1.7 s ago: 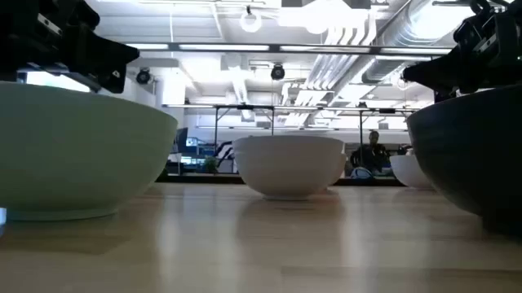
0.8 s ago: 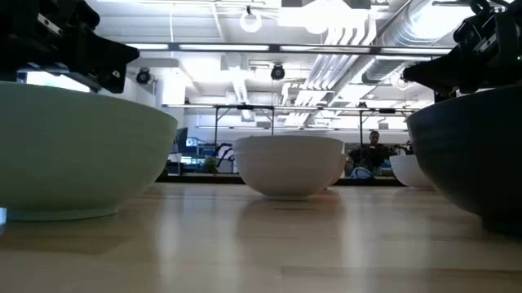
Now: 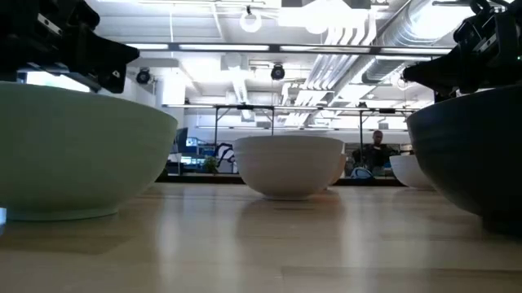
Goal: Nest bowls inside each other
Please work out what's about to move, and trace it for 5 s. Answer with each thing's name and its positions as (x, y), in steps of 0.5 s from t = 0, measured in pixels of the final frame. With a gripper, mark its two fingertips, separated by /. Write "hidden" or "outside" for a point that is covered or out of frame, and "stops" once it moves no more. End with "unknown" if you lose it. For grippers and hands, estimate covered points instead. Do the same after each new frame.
robot's left gripper: (138, 54)/(138, 54) (138, 54)/(138, 54) (138, 49)/(138, 49) (138, 49)/(138, 49) (138, 49)/(138, 49) (138, 49)/(138, 49) (138, 49)/(138, 49) (144, 30)/(144, 30) (150, 37)/(148, 34) (166, 55)/(163, 46) (153, 94)/(155, 91)
robot's right gripper: (402, 74)/(402, 74) (403, 74)/(402, 74) (402, 74)/(402, 74) (403, 71)/(403, 71) (403, 73)/(403, 73) (402, 74)/(402, 74) (402, 74)/(402, 74) (402, 67)/(402, 67) (408, 40)/(408, 40) (411, 37)/(411, 37) (412, 37)/(412, 37)

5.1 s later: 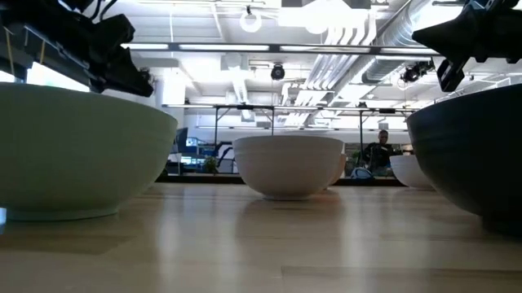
grey bowl: hidden hidden hidden hidden hidden hidden hidden hidden hidden (223, 85) (265, 74)
robot's left gripper: (150, 96)/(152, 93) (138, 115)/(140, 114) (135, 136)/(136, 137) (136, 140)/(138, 141) (134, 148)/(136, 147) (140, 158)/(141, 158) (146, 152)/(146, 152) (154, 139)/(154, 139) (186, 84)/(186, 84) (223, 63)/(223, 63) (264, 51)/(264, 51)
robot's right gripper: (412, 36)/(412, 36) (413, 33)/(413, 34) (413, 34)/(412, 34) (413, 33)/(413, 33) (414, 32)/(414, 32) (414, 32)/(414, 32) (414, 33)/(414, 33) (412, 44)/(412, 44) (412, 49)/(412, 49) (411, 51)/(411, 51) (411, 58)/(411, 58)

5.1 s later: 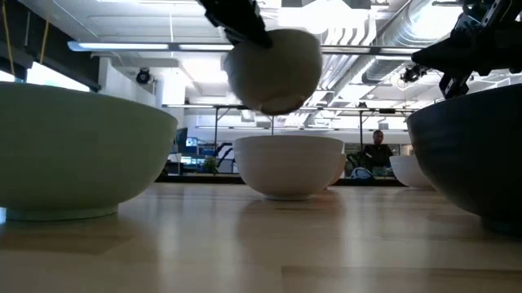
grey bowl: (273, 72) (276, 77) (281, 88) (286, 99) (291, 97) (292, 95) (293, 101) (294, 108) (291, 118) (289, 129) (289, 133)
robot's left gripper: (269, 47)/(269, 47) (272, 53)/(272, 53) (273, 83)/(273, 83) (281, 81)/(281, 81) (287, 78)/(287, 78) (289, 76)/(289, 76) (292, 74)/(292, 74) (288, 97)/(288, 97) (282, 114)/(282, 114) stops

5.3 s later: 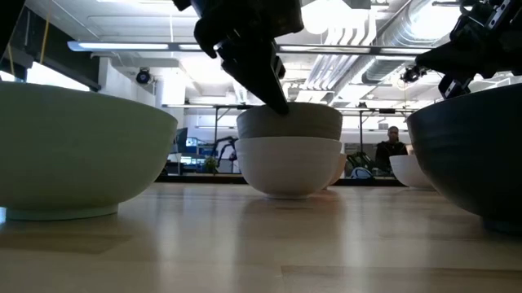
grey bowl: (290, 136) (291, 147) stops
robot's left gripper: (283, 114)/(283, 114) (284, 129)/(283, 128) (299, 103)/(295, 99) (304, 60)/(303, 52) (292, 49)/(294, 42) (284, 63)/(287, 57) (271, 92)/(277, 86) (284, 138)/(291, 132) (275, 135)/(283, 130) (271, 136)/(279, 132) (283, 151)/(291, 147)
robot's right gripper: (415, 62)/(415, 62) (416, 63)/(416, 63) (416, 65)/(416, 65) (417, 69)/(417, 69) (419, 63)/(419, 64) (411, 57)/(409, 61) (409, 59)/(407, 63) (410, 54)/(408, 59) (411, 50)/(409, 55) (411, 47)/(409, 51) (411, 46)/(409, 51)

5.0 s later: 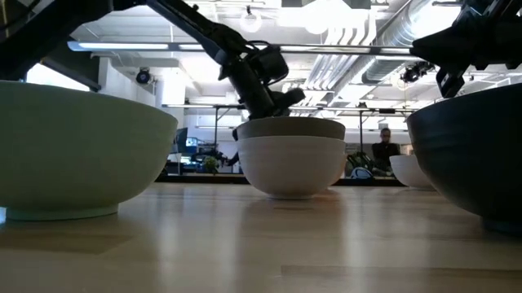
pink bowl: (312, 168) (312, 168) (312, 168) (312, 168) (316, 168) (323, 163) (319, 151) (298, 119) (280, 95) (275, 86) (278, 80)
robot's left gripper: (283, 151)/(291, 147) (276, 147)/(285, 143) (278, 150)/(286, 147) (278, 153)/(287, 150) (283, 166)/(292, 162) (293, 162)/(293, 162) (293, 157)/(294, 157) (277, 125)/(277, 125) (254, 105)/(254, 105) (257, 98)/(257, 98) (259, 95)/(259, 95)

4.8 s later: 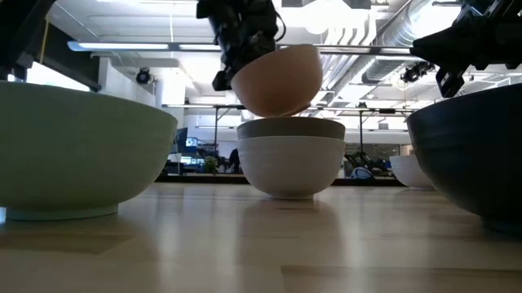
pink bowl: (277, 81) (279, 77) (280, 77) (282, 82) (290, 85) (294, 87) (292, 111) (291, 120) (290, 123) stops
robot's left gripper: (257, 97)/(257, 97) (259, 94)/(259, 94) (256, 94)/(256, 94) (260, 96)/(260, 96) (268, 92)/(268, 92) (272, 98)/(272, 98) (270, 115)/(270, 115) (270, 121)/(270, 121) (269, 126)/(269, 126) (268, 128)/(270, 126) (274, 126)/(275, 125)

